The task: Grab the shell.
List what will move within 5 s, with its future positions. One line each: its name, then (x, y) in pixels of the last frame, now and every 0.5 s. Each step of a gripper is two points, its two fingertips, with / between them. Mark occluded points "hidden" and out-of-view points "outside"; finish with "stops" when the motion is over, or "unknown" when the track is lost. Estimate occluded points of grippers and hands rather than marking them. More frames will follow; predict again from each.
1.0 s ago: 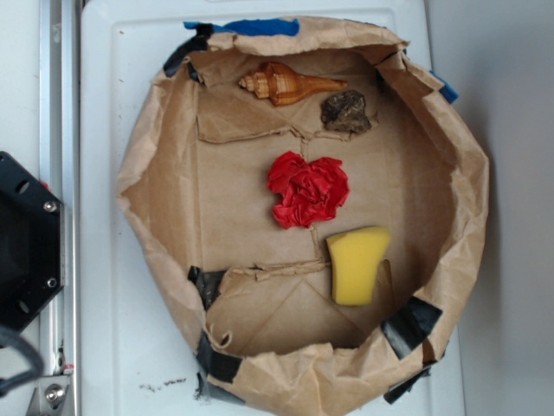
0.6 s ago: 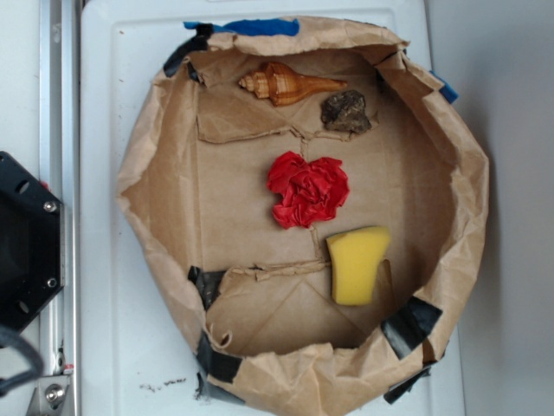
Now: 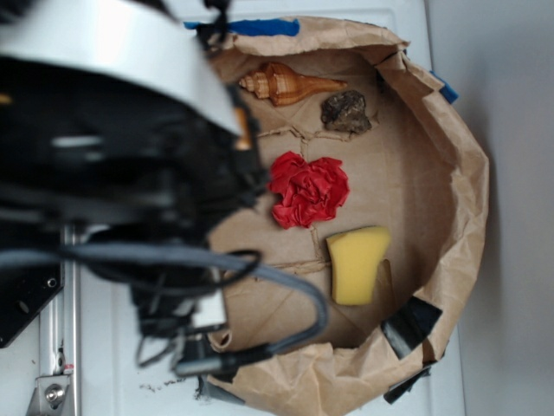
brown paper bag: (305, 212) (305, 212) (305, 212) (305, 212) (305, 211) (305, 209) (305, 208) (305, 207) (306, 205) (307, 203) (306, 200)
robot's right gripper: (196, 174)/(208, 301) (270, 150)/(254, 263) (272, 149)/(256, 262) (302, 143)/(295, 233) (307, 136)/(302, 216) (291, 101)/(287, 184) (294, 86)/(282, 167) (297, 82)/(278, 158) (292, 77)/(275, 153) (292, 76)/(276, 151) (304, 73)/(288, 144)

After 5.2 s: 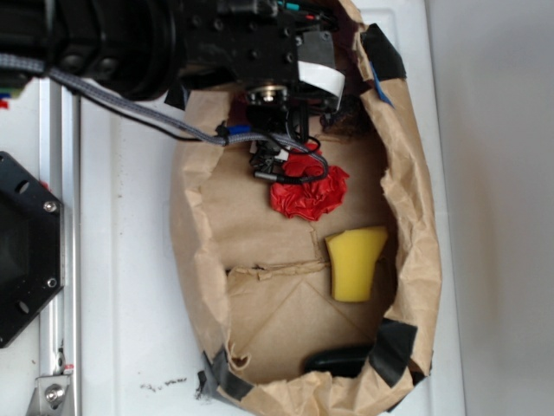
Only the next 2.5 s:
orange spiral shell: hidden (284, 105) (278, 131) (273, 157) (269, 226) (280, 254)
crumpled red paper: (308, 183) (314, 185) (323, 186) (333, 188) (335, 188) hidden
brown paper bag: (306, 199) (304, 205) (304, 207) stops
robot's right gripper: (306, 73)/(289, 143) (305, 84)/(294, 135) (307, 85)/(297, 137) (291, 130)/(288, 188) (268, 214)/(276, 280) (288, 237)/(295, 305)

